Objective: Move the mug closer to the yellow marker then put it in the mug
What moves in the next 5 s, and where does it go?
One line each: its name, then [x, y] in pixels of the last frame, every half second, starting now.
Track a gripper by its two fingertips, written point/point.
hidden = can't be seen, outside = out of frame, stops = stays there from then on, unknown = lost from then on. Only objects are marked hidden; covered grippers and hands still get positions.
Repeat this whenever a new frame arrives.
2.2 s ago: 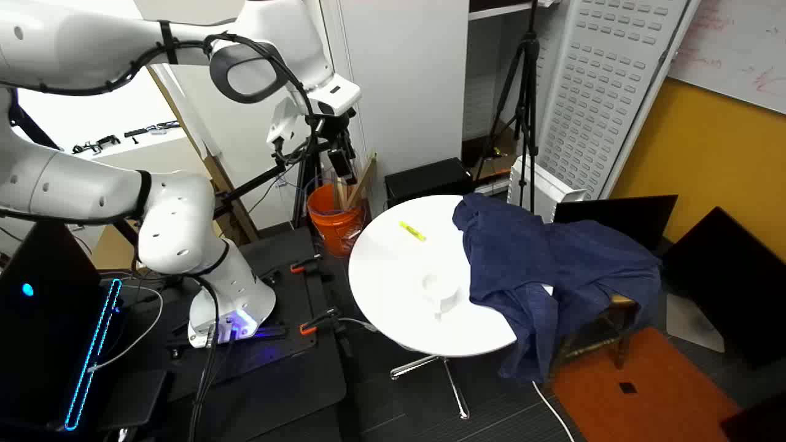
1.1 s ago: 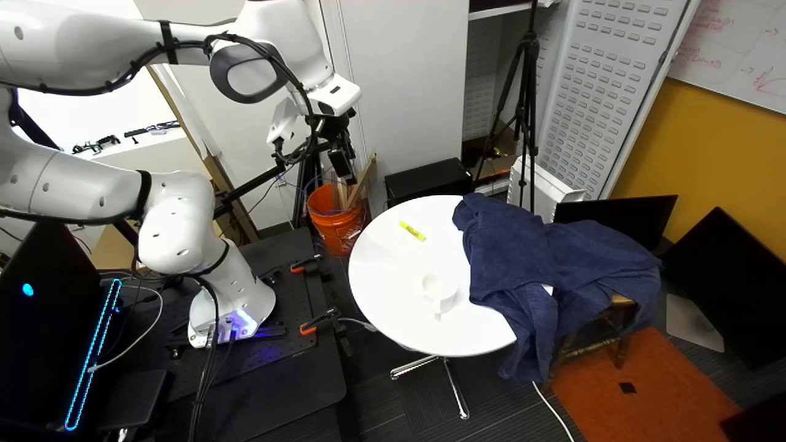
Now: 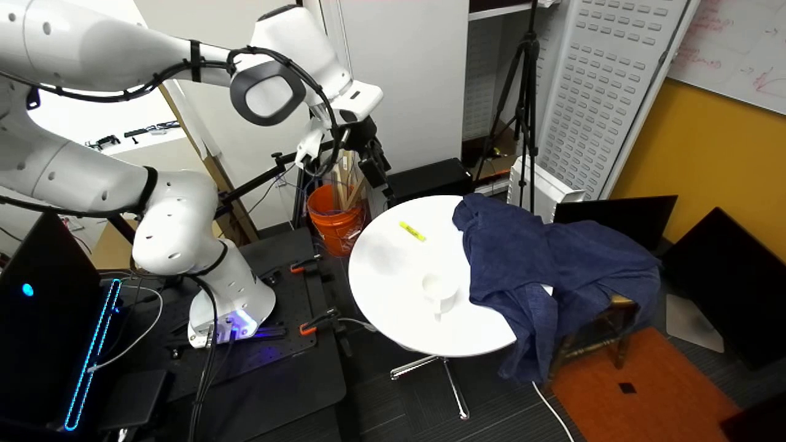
gripper: [392, 192]/[388, 170] [417, 221]/[410, 196] [425, 247]/[418, 220] [427, 259]/[420, 232] [428, 260]/[421, 233] [427, 262]/[421, 235] [438, 273]/[431, 247] [443, 281]/[436, 254] [444, 285]/[436, 259] [444, 284]/[440, 270] [444, 280]/[443, 276]

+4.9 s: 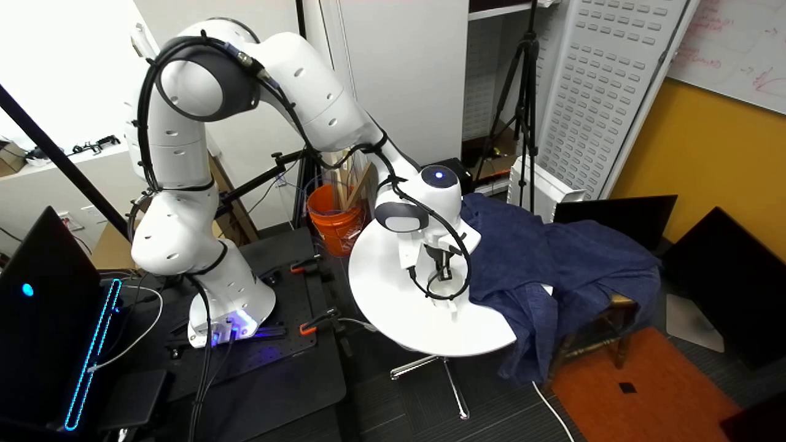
white mug: [448, 292] [448, 292] [451, 290] [451, 283] [449, 276] [447, 270] [446, 267] [446, 264] [445, 260] [443, 254] [443, 251]
gripper: [443, 280]/[442, 276] [445, 279]/[444, 276] [446, 276]/[445, 272] [446, 268]/[444, 265] [443, 262]/[441, 259] [441, 257]/[440, 254] [440, 256]/[438, 253] [439, 255]/[437, 252] [438, 251]/[436, 249] [437, 246]/[434, 244] [436, 243]/[434, 241]

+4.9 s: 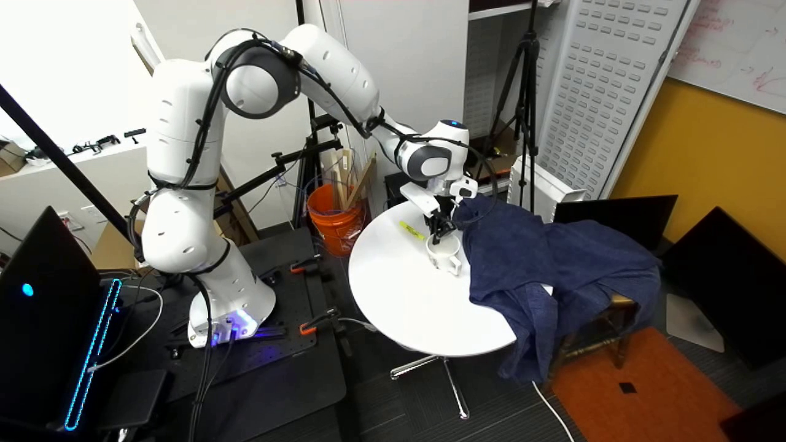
gripper: [437, 244]/[434, 241] [436, 241]/[433, 239] [435, 235]/[432, 233] [435, 233]/[433, 231] [437, 240]/[428, 232] [437, 240]/[428, 232] [439, 231]/[430, 224] [437, 222]/[428, 214] [437, 213]/[423, 204] [439, 205]/[419, 198] [436, 199]/[414, 194]

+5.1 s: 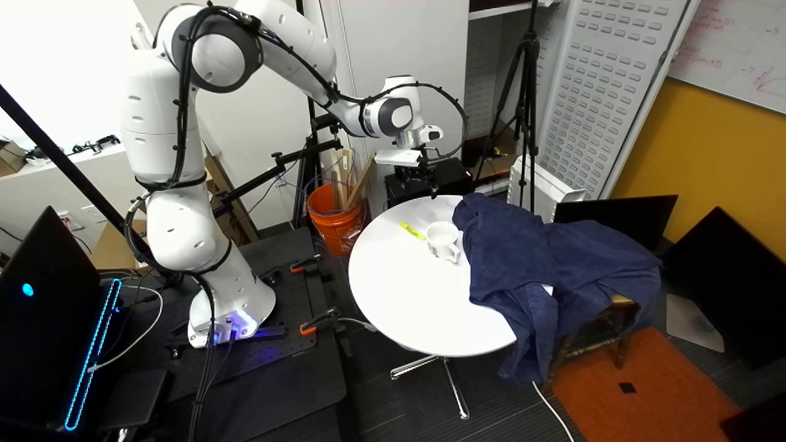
gripper: [434, 198]/[411, 195] [428, 199]/[400, 200] [424, 202]/[397, 206] [425, 205]/[398, 209] [424, 210]/[398, 214] [427, 217]/[402, 223] [428, 217]/[406, 226] [428, 220]/[405, 230] [428, 224]/[406, 233] [428, 227]/[409, 235] [424, 230]/[418, 233]

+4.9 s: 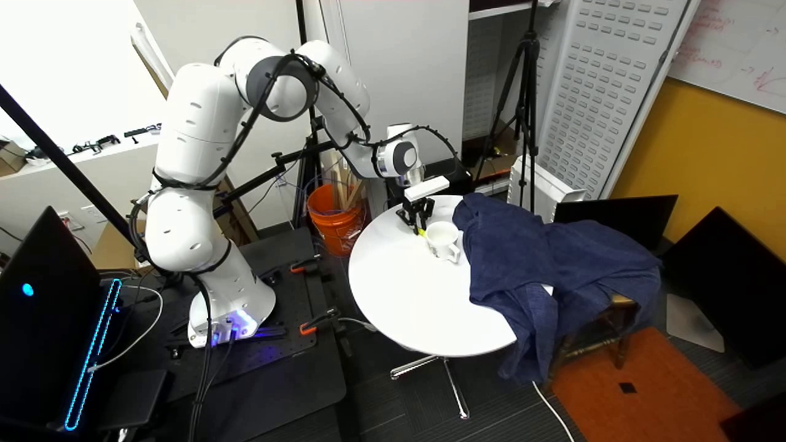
yellow marker: [418, 228] [419, 227] [422, 222] [425, 212] [426, 205] [427, 205] [429, 211] [435, 219] [437, 228] [439, 233] [440, 239]
gripper: [425, 230]/[417, 233] [424, 230]/[419, 232] [426, 224]/[421, 226] [429, 212]/[424, 214] [432, 206]/[426, 208] [432, 207]/[426, 208] [435, 215]/[429, 217] [443, 222]/[436, 224] [444, 229]/[437, 231] [446, 231]/[434, 233] [455, 224]/[426, 229]

